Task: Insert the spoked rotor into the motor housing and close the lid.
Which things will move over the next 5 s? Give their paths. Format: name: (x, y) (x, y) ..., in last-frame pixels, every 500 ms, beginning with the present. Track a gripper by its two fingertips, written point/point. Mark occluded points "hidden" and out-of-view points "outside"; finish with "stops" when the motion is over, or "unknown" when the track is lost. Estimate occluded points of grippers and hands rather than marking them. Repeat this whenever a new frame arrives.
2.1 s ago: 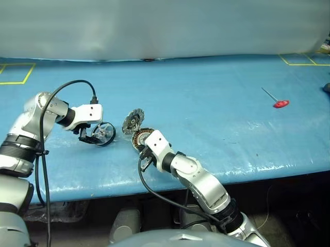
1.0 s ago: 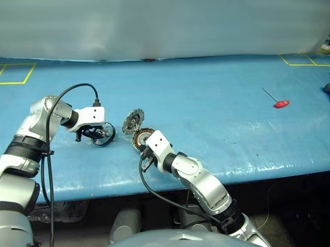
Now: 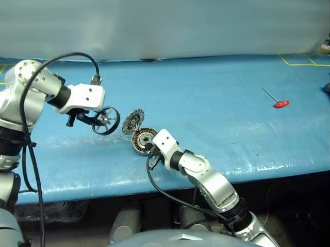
spoked rotor: (106, 121) (130, 93) (139, 107) (148, 121) (144, 131) (144, 134) (145, 134) (145, 135) (145, 136) stops
left gripper: (104, 124)/(105, 119) (128, 98)/(128, 93) (139, 112)/(138, 108) (150, 127)/(147, 123) (146, 137)/(144, 133) (145, 139)/(143, 135) (145, 139)/(144, 135) (144, 140)/(143, 136) stops
right gripper: (145, 146)/(147, 144) (147, 147)/(148, 145) (157, 142)/(158, 139) (167, 136)/(168, 134) (163, 138)/(164, 136) (161, 141)/(162, 139) (162, 143)/(163, 141) (163, 144)/(164, 142) stops

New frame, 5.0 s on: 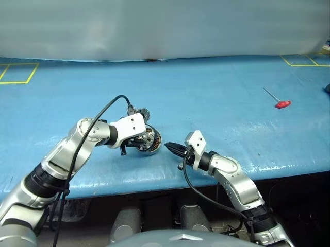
left gripper: (145, 143)/(144, 138) (146, 146)/(144, 131) (148, 148)/(142, 128) (147, 149)/(135, 134) (142, 146)/(140, 145) (138, 151)/(136, 149) (139, 151)/(137, 150) (137, 151)/(135, 149) (130, 137)/(128, 135) (122, 123)/(121, 121) (121, 111)/(119, 109)
right gripper: (164, 145)/(166, 143) (165, 145)/(166, 143) (165, 144)/(166, 142) (165, 139)/(166, 138) (158, 133)/(159, 131) (147, 135)/(148, 133) (147, 135)/(148, 133) (144, 137)/(144, 135) (153, 139)/(153, 137) (162, 141)/(162, 140) (169, 143)/(170, 140)

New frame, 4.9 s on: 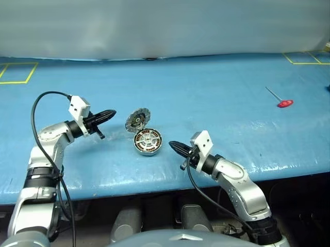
round metal lid: (138, 119) (138, 119) (140, 121) (146, 134) (147, 138) (148, 138) (147, 139) (147, 139) stops
left gripper: (117, 112)/(115, 110) (134, 109)/(133, 108) (141, 116)/(140, 114) (151, 130)/(150, 129) (154, 136)/(153, 135) (150, 142)/(149, 141) (136, 146)/(134, 145) (130, 150)/(128, 148) (132, 152)/(130, 151) (134, 153)/(131, 152) (134, 154)/(132, 152)
right gripper: (169, 143)/(170, 142) (173, 141)/(174, 139) (173, 138)/(174, 136) (174, 138)/(175, 137) (173, 139)/(175, 137) (163, 131)/(173, 123) (144, 132)/(158, 117) (136, 140)/(148, 123) (138, 142)/(148, 127) (137, 142)/(147, 129) (136, 143)/(145, 129)

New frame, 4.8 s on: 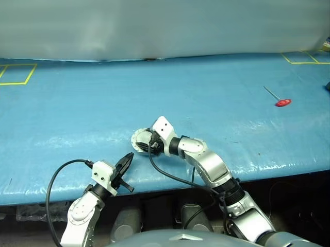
right gripper: (136, 143)/(145, 129) (136, 143)/(145, 129) (136, 144)/(144, 129) (137, 146)/(144, 130) (137, 147)/(143, 131) (137, 147)/(142, 131) (137, 148)/(141, 130) stops

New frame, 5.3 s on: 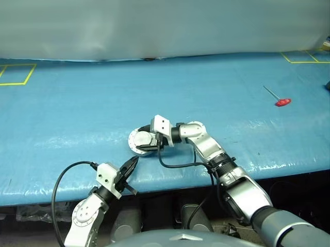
left gripper: (139, 157)/(137, 156) (118, 128)/(116, 126) (124, 133)/(124, 131) (129, 136)/(129, 134) (131, 136)/(131, 134) (133, 137)/(133, 134) (134, 137)/(135, 134) stops
right gripper: (136, 147)/(138, 130) (135, 147)/(138, 130) (134, 146)/(137, 129) (135, 146)/(138, 129) (136, 146)/(140, 128) (137, 147)/(141, 127) (143, 144)/(149, 128) (151, 141)/(160, 132) (156, 135)/(162, 139) (153, 136)/(160, 143) (150, 136)/(156, 147)

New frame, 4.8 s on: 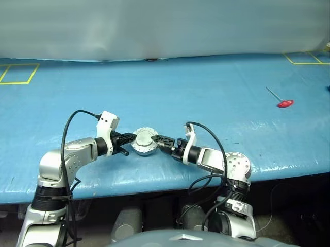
round motor housing: (145, 142) (144, 142) (144, 142) (143, 144) (142, 144) (141, 145) (145, 142) (146, 131) (141, 118) (129, 124) (123, 133)
round metal lid: (145, 139) (144, 139) (144, 140) (143, 142) (142, 142) (141, 143) (145, 139) (146, 129) (141, 116) (128, 122) (122, 131)
left gripper: (136, 137)/(137, 135) (134, 137)/(135, 135) (134, 138)/(135, 135) (134, 138)/(135, 136) (134, 138)/(135, 136) (130, 132)/(131, 130) (120, 130)/(121, 126) (116, 133)/(116, 126) (120, 141)/(118, 130) stops
right gripper: (151, 137)/(158, 146) (150, 136)/(156, 146) (151, 138)/(156, 146) (151, 142)/(154, 148) (151, 144)/(154, 149) (150, 145)/(153, 150) (153, 142)/(156, 147) (154, 132)/(156, 138) (149, 120)/(152, 127) (138, 125)/(142, 131) (133, 134)/(137, 140)

